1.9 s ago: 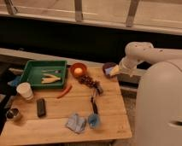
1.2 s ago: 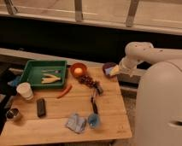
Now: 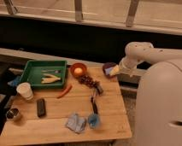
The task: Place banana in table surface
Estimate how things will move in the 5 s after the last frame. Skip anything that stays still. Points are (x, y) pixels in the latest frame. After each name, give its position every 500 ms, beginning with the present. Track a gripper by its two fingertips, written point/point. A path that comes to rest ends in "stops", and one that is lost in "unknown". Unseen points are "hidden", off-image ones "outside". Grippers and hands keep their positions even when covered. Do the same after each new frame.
robot's right gripper: (114, 74)/(131, 75) (112, 74)/(129, 74) (96, 74)/(112, 72) (79, 69)/(95, 66) (79, 69)/(95, 66) (68, 70)/(84, 65) (55, 70)/(70, 64) (51, 69)/(66, 63) (50, 75)/(65, 68) (48, 73)/(62, 66) (47, 70)/(63, 63)

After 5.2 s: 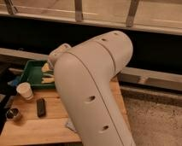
yellow banana peel: (51, 79) (51, 79) (51, 79) (51, 79) (51, 79) (51, 79) (51, 79) (50, 79) (48, 79) (45, 78) (45, 78)
robot's right gripper: (46, 69)/(63, 63) (43, 69)/(59, 62) (43, 73)/(58, 66) (44, 76)/(58, 69) (44, 76)/(58, 69) (47, 76)/(61, 70) (48, 79)/(62, 72) (45, 81)/(59, 75) (46, 80)/(52, 77) (48, 78)/(49, 78) (45, 73)/(46, 72)

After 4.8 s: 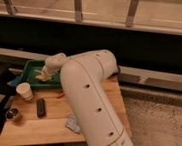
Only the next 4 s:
yellow banana peel: (44, 76) (47, 80) (51, 84) (54, 87) (61, 94) (65, 98) (68, 103) (70, 107) (70, 108)
robot's right gripper: (47, 75)/(48, 74) (48, 73)/(48, 73) (54, 78)/(55, 77) (59, 86)/(60, 85) (65, 97)/(69, 95) (66, 97)/(69, 96) (67, 104)/(75, 100) (65, 108)/(79, 102) (63, 107)/(77, 101)

